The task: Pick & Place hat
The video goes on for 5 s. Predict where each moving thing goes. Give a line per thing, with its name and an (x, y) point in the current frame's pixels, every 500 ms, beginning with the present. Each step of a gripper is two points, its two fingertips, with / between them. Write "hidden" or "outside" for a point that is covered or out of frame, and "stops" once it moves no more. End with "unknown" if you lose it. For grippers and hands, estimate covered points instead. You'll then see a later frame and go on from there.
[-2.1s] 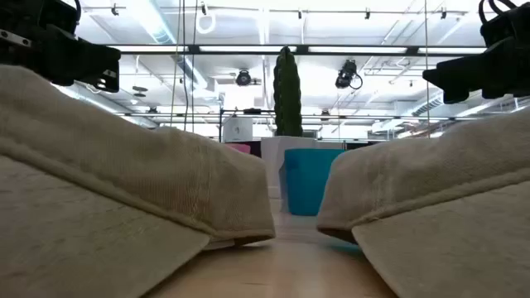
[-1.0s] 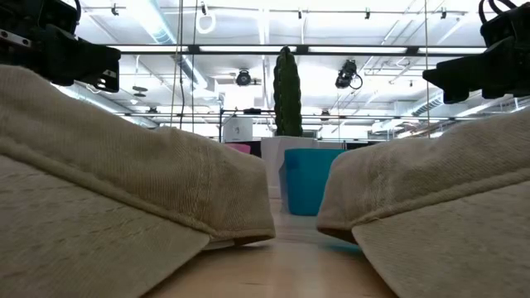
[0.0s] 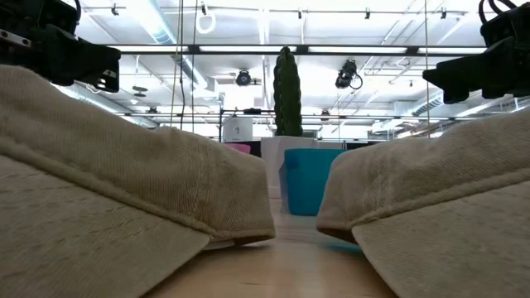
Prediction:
robot's right gripper: (436, 68)/(423, 75) (436, 68)/(423, 75) (436, 68)/(423, 75) (436, 68)/(423, 75) (436, 68)/(423, 75) (436, 68)/(423, 75) (436, 68)/(423, 75) (438, 33)/(425, 42) outside/(439, 5) outside outside

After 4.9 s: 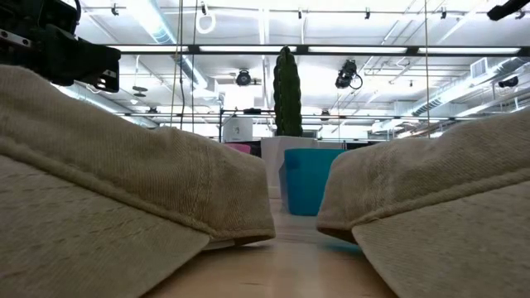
robot's right gripper: outside outside outside outside outside outside (399, 50)/(405, 50) (394, 109)/(403, 108) (396, 163)/(407, 162) (396, 183)/(407, 184) (389, 165)/(399, 171)

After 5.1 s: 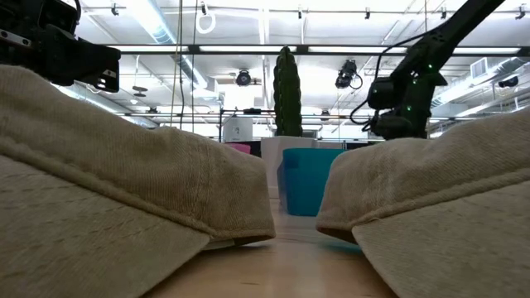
dark blue cap: hidden hidden hidden (369, 115) (351, 130) (337, 142) hidden hidden hidden hidden hidden
robot's left gripper: (117, 55)/(117, 55) (117, 55)/(117, 55) (117, 55)/(117, 55) (117, 55)/(117, 55) (117, 55)/(117, 55) (117, 55)/(117, 55) (117, 55)/(117, 55) (117, 55)/(117, 55) (118, 37)/(118, 37) (118, 33)/(118, 33) (148, 45)/(148, 45)
robot's right gripper: (389, 170)/(399, 176) (390, 185)/(393, 186) (393, 151)/(393, 151) (372, 104)/(372, 104) (358, 101)/(358, 101) (355, 139)/(355, 139) (353, 140)/(347, 144) (347, 126)/(338, 131) (326, 69)/(319, 78) (352, 35)/(343, 43) (357, 41)/(355, 47)

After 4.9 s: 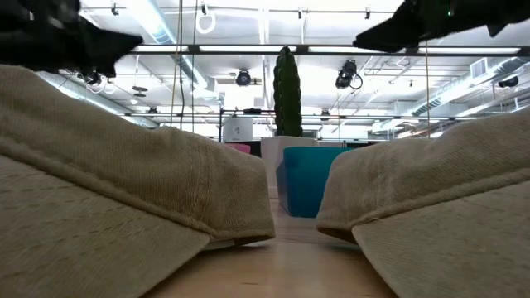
robot's left gripper: (144, 42)/(144, 42) (161, 57)/(161, 57) (178, 99)/(179, 102) (171, 151)/(165, 155) (167, 162)/(162, 165) (168, 178)/(162, 180) (163, 181)/(163, 181) (167, 158)/(166, 158) (177, 124)/(177, 124) (180, 107)/(180, 107) (182, 98)/(182, 98)
robot's right gripper: (358, 38)/(354, 43) (357, 48)/(356, 54) (357, 48)/(356, 54) (356, 48)/(356, 54) (356, 48)/(356, 54) (356, 48)/(356, 54) (356, 48)/(356, 54) (356, 48)/(356, 54) (356, 48)/(356, 56) (356, 58)/(356, 69) (330, 46)/(330, 59)

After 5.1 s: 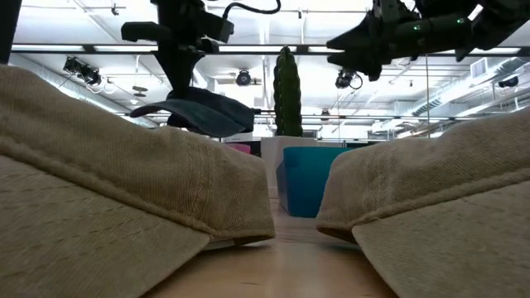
dark blue cap: (200, 112) (212, 109) (237, 104) (241, 104) (244, 103) (248, 104) (251, 105) (254, 105) (262, 109) (287, 105) (308, 119)
robot's left gripper: (182, 97)/(182, 97) (194, 95)/(194, 95) (216, 92)/(216, 92) (221, 91)/(221, 91) (222, 91)/(221, 91) (224, 91)/(224, 91) (229, 89)/(229, 89) (232, 88)/(232, 88) (232, 85)/(226, 87) (218, 41)/(212, 38) (215, 31)/(209, 27)
robot's right gripper: (328, 44)/(328, 57) (323, 45)/(320, 56) (309, 32)/(309, 44) (278, 44)/(280, 53) (251, 59)/(255, 63) (244, 71)/(249, 75) (243, 77)/(248, 82) (247, 85)/(248, 85) (253, 88)/(253, 88) (283, 81)/(283, 81) (337, 80)/(337, 80)

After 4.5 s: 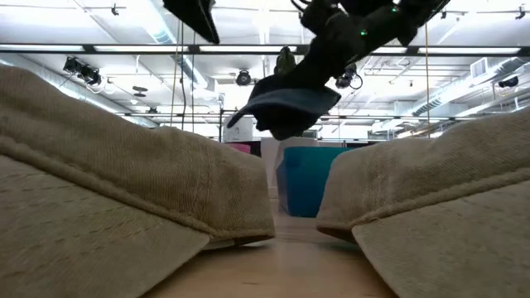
dark blue cap: (287, 105) (308, 119) (329, 134) (340, 146) (338, 155) stops
robot's left gripper: (218, 41)/(212, 38) (215, 31)/(209, 27) (207, 53)/(201, 49) (195, 58)/(189, 54) (174, 71)/(166, 67) (162, 82)/(154, 79) (160, 96)/(151, 94) (161, 92)/(153, 90) (162, 88)/(155, 84) stops
robot's right gripper: (283, 81)/(283, 81) (337, 80)/(337, 80) (353, 109)/(353, 109) (353, 149)/(353, 149) (351, 160)/(346, 162) (365, 115)/(346, 130) (415, 24)/(382, 57) outside outside outside outside

